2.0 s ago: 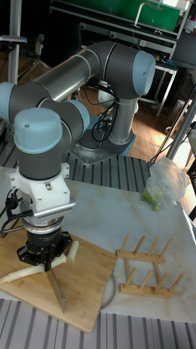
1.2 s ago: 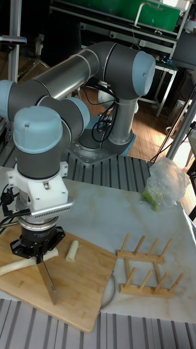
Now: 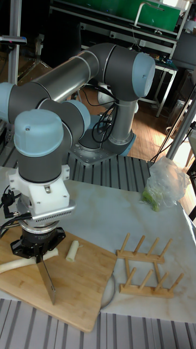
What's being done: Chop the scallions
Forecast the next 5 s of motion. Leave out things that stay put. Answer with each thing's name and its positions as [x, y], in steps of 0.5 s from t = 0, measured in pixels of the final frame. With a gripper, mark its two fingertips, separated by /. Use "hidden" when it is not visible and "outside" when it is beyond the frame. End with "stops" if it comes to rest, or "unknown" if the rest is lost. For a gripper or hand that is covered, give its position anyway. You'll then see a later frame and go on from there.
steel cleaver: [44, 272] [47, 277] [48, 281] [46, 279] [44, 277] [45, 275] [45, 272] [46, 270] [47, 272] [47, 274] [47, 276]
long white scallion stalk: [26, 262] [28, 266] [30, 269] [28, 267] [26, 265] [27, 263] [27, 260] [27, 258] [28, 258] [29, 259] [29, 260]
scallion piece with flared end: [49, 255] [52, 259] [53, 262] [51, 260] [49, 258] [49, 256] [50, 254] [50, 252] [51, 252] [52, 253] [52, 255]
black two-finger gripper: [38, 263]/[41, 262] [40, 267]/[43, 267] [41, 271]/[45, 270] [39, 269]/[43, 268] [37, 266]/[41, 266] [38, 264]/[42, 263] [39, 261]/[43, 260] [40, 258]/[44, 257] [41, 260]/[45, 260] [42, 262]/[45, 262] [41, 264]/[45, 264]

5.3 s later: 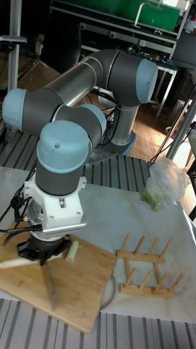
steel cleaver: [47, 277] [45, 279] [44, 280] [44, 280] [45, 280] [46, 281] [47, 280] [46, 277] [45, 273] [44, 271] [44, 269]
long white scallion stalk: [29, 261] [27, 263] [27, 264] [27, 264] [28, 264] [29, 264] [30, 264] stops
scallion piece with flared end: [52, 256] [50, 258] [49, 260] [50, 259] [51, 259] [52, 259] stops
black two-finger gripper: [41, 265]/[45, 265] [39, 267]/[43, 267] [38, 268]/[42, 268] [38, 268]/[42, 268] [39, 269]/[43, 268] [40, 269]/[44, 269] [41, 268]/[45, 268] [40, 265]/[44, 264] [40, 261]/[44, 260] [40, 258]/[43, 258] [39, 257]/[43, 256]

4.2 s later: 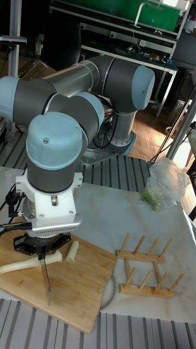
steel cleaver: [45, 272] [44, 270] [44, 268] [43, 266] [44, 268] [44, 269] [44, 270] [44, 270] [45, 270] [49, 271] [50, 271]
long white scallion stalk: [30, 263] [30, 263] [30, 263] [30, 263] [31, 263] [31, 263] [31, 263] [31, 263] [32, 263] [35, 264] [35, 265]
short scallion piece: [72, 251] [72, 251] [72, 251] [72, 251] [72, 251] [72, 251] [72, 251] [72, 251] [73, 251] [76, 251] [77, 251]
scallion piece with flared end: [52, 258] [52, 258] [52, 258] [53, 258] [53, 258] [53, 258] [54, 258] [53, 258] [54, 258] [58, 260] [58, 260]
black two-finger gripper: [40, 259]/[43, 259] [39, 258]/[43, 257] [39, 256]/[43, 255] [39, 254]/[43, 253] [39, 255]/[43, 255] [39, 257]/[43, 256] [39, 258]/[43, 257] [39, 258]/[43, 257] [41, 258]/[45, 257] [44, 259]/[48, 258] [45, 259]/[49, 259]

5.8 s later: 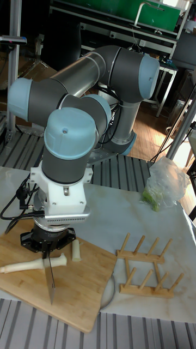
steel cleaver: [49, 271] [50, 277] [50, 283] [50, 283] [50, 283] [50, 282] [49, 282] [49, 282] [48, 282] [48, 284] [48, 282]
long white scallion stalk: [34, 265] [35, 266] [36, 267] [36, 268] [36, 268] [36, 268] [36, 267] [35, 267] [30, 265] [20, 262] [20, 262]
scallion piece with flared end: [56, 261] [58, 263] [59, 265] [60, 265] [60, 265] [60, 264] [59, 263] [58, 262] [57, 261] stops
black two-finger gripper: [44, 259]/[47, 258] [45, 264]/[49, 264] [47, 270]/[50, 270] [47, 271]/[50, 270] [46, 270]/[50, 270] [46, 270]/[49, 270] [45, 270]/[49, 269] [44, 269]/[48, 269] [44, 270]/[48, 269] [43, 271]/[47, 271] [43, 269]/[47, 268]

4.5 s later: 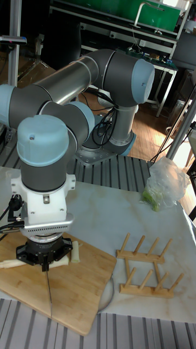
steel cleaver: [48, 284] [48, 282] [46, 274] [44, 266] [36, 262] [29, 259] [24, 262] [20, 264] [23, 264] [25, 264] [26, 264]
black two-finger gripper: [43, 271]/[47, 271] [43, 269]/[47, 268] [41, 261]/[45, 260] [39, 253]/[42, 252] [31, 249]/[35, 248] [24, 246]/[28, 246] [19, 249]/[23, 249] [16, 252]/[20, 251] [18, 252]/[22, 251] [20, 252]/[24, 252] [21, 252]/[25, 252]

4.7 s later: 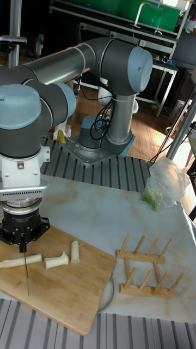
steel cleaver: [26, 264] [26, 264] [25, 265] [25, 265] [24, 266] [24, 267] [24, 268] [24, 269] [24, 269] stops
black two-finger gripper: [21, 252]/[25, 252] [21, 253]/[24, 252] [20, 253]/[24, 252] [20, 253]/[24, 252] [19, 254]/[23, 253] [19, 255]/[23, 255] [19, 256]/[23, 256] [19, 257]/[23, 256] stops

